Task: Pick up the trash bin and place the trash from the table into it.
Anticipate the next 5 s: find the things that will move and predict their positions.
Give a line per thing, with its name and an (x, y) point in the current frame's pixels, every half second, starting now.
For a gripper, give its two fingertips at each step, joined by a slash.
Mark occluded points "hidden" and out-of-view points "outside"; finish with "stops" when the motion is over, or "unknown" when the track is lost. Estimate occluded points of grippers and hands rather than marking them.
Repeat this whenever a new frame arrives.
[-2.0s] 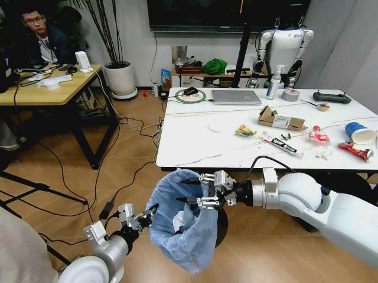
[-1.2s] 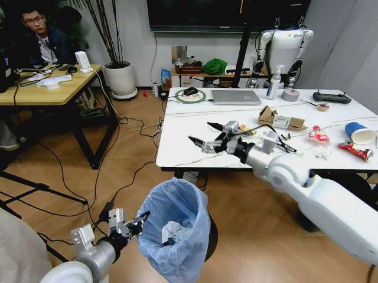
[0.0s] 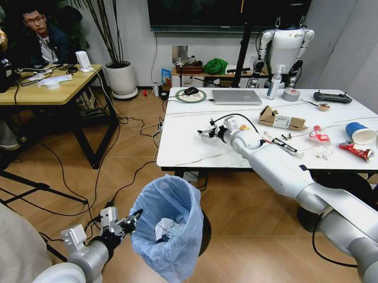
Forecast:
white plastic lid: (217, 126) (217, 126) (217, 126) (214, 124) (192, 124) (162, 168) (165, 200) (165, 229) (163, 234) (161, 233) (160, 233)
robot's right gripper: (215, 124)/(200, 131) (215, 127)/(204, 132) (214, 129)/(210, 131) (215, 131)/(215, 131) (183, 121)/(183, 121) (160, 195)/(160, 196) (169, 196)/(168, 205) (183, 157)/(175, 176) (229, 116)/(213, 121) (248, 122)/(232, 126) (253, 128)/(237, 132)

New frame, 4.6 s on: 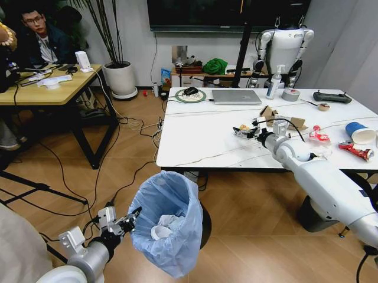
trash bin with blue liner: (169, 223) (169, 223) (168, 223) (170, 224) (173, 225) (176, 224) (178, 222) (178, 221) (177, 223) (173, 224) (164, 226)
white plastic lid: (161, 233) (160, 233) (160, 232) (161, 233) (165, 234) (167, 233) (169, 229) (169, 228) (168, 231) (165, 234) (158, 237)
yellow snack wrapper: (245, 131) (244, 131) (243, 130) (232, 128) (210, 125) (178, 143) (154, 175) (170, 201) (178, 219) (176, 220) (169, 222)
robot's left gripper: (140, 210)/(140, 210) (140, 209)/(140, 209) (139, 209)/(139, 209) (140, 210)/(140, 210) (145, 210)/(145, 210) (149, 210)/(149, 210) (150, 204)/(150, 204) (150, 205)/(150, 205) (149, 206)/(149, 206) (146, 209)/(146, 209) (136, 214)/(136, 214)
robot's right gripper: (250, 123)/(234, 127) (252, 129)/(237, 132) (247, 131)/(240, 133) (243, 132)/(243, 132) (229, 124)/(229, 124) (176, 154)/(176, 154) (160, 179)/(160, 179) (172, 174)/(169, 186) (183, 162)/(176, 185) (254, 121)/(238, 134) (286, 143)/(269, 151)

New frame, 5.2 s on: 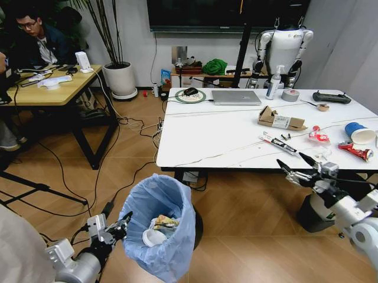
trash bin with blue liner: (160, 228) (147, 231) (147, 232) (149, 232) stops
white plastic lid: (154, 238) (142, 243) (141, 244) (143, 244) stops
yellow snack wrapper: (166, 223) (155, 228) (154, 228) (156, 228) stops
long black and white wrapper: (282, 145) (282, 145) (282, 145) (281, 145) (275, 145) (265, 145) (257, 145) (244, 145) (234, 145) (223, 145) (222, 145)
small dark scrap: (284, 137) (284, 137) (284, 137) (283, 137) (278, 137) (269, 137) (261, 137) (250, 137) (240, 137) (229, 137) (228, 137)
robot's left gripper: (132, 214)/(132, 214) (119, 218)/(119, 218) (118, 219)/(118, 219) (120, 219)/(120, 219) (121, 220)/(122, 220) (122, 220)/(122, 220) (123, 219)/(123, 219) (123, 221)/(124, 221) (123, 221)/(124, 221) (125, 221)/(125, 221) (121, 221)/(121, 221)
robot's right gripper: (297, 153)/(278, 160) (307, 162)/(289, 168) (303, 171)/(285, 176) (303, 171)/(286, 176) (304, 170)/(287, 175) (305, 169)/(287, 174) (305, 169)/(288, 174) (305, 170)/(288, 175) (305, 169)/(288, 174) (305, 168)/(287, 173) (287, 140)/(268, 146)

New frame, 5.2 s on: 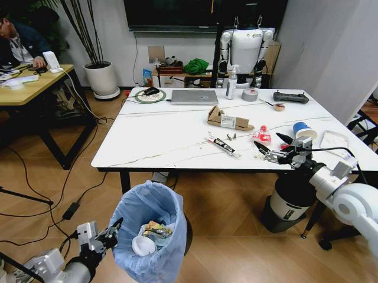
long black and white wrapper: (223, 145) (223, 145) (223, 145) (223, 145) (222, 145) (221, 147) (219, 139) (214, 131) (187, 154) (160, 177) (131, 192)
robot's left gripper: (122, 220)/(122, 220) (123, 222)/(123, 222) (119, 219)/(119, 219) (119, 218)/(119, 218) (119, 218)/(119, 218) (120, 218)/(120, 218) (120, 217)/(121, 217) (127, 218)/(127, 218) (129, 217)/(129, 217) (127, 215)/(127, 215) (130, 215)/(130, 215)
robot's right gripper: (276, 135)/(258, 143) (270, 133)/(252, 141) (243, 126)/(227, 134) (228, 140)/(213, 147) (227, 142)/(215, 148) (225, 146)/(220, 148) (222, 151)/(222, 151) (216, 131)/(216, 131) (193, 164)/(193, 164) (166, 183)/(166, 183) (151, 189)/(151, 189)

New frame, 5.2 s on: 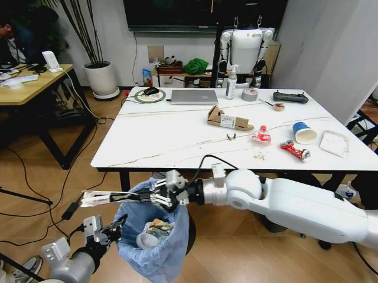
trash bin with blue liner: (154, 231) (153, 233) (151, 234) (149, 235) (147, 233) (146, 232) stops
white plastic lid: (148, 242) (147, 245) (145, 249) (144, 250) (143, 249) stops
long black and white wrapper: (117, 198) (127, 209) (138, 220) (143, 227) (141, 226) (140, 225) stops
robot's left gripper: (126, 216)/(126, 216) (121, 217)/(121, 217) (122, 219)/(122, 219) (119, 225)/(119, 225) (116, 221)/(117, 221) stops
robot's right gripper: (133, 197)/(133, 197) (133, 200)/(133, 200) (137, 191)/(135, 208) (168, 143)/(158, 165) (226, 122)/(209, 129) (232, 129)/(215, 135) (226, 129)/(210, 133) (225, 132)/(209, 136) (229, 134)/(213, 137) (232, 137)/(216, 140) (231, 137)/(218, 139)

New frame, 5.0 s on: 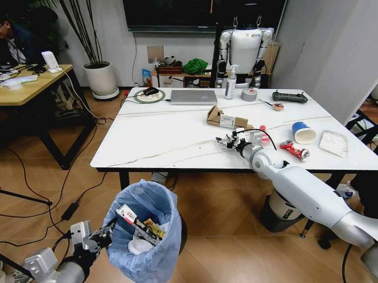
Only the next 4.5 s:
small dark scrap: (229, 137) (217, 134) (205, 131) (198, 129) hidden hidden hidden hidden hidden hidden
robot's right gripper: (231, 137)/(218, 139) (227, 137)/(222, 138) (221, 135)/(221, 135) (176, 143)/(176, 143) (135, 184)/(135, 184) (138, 190)/(135, 197) (176, 130)/(165, 141) (236, 123)/(220, 128) (243, 132)/(227, 135) (245, 134)/(229, 136)

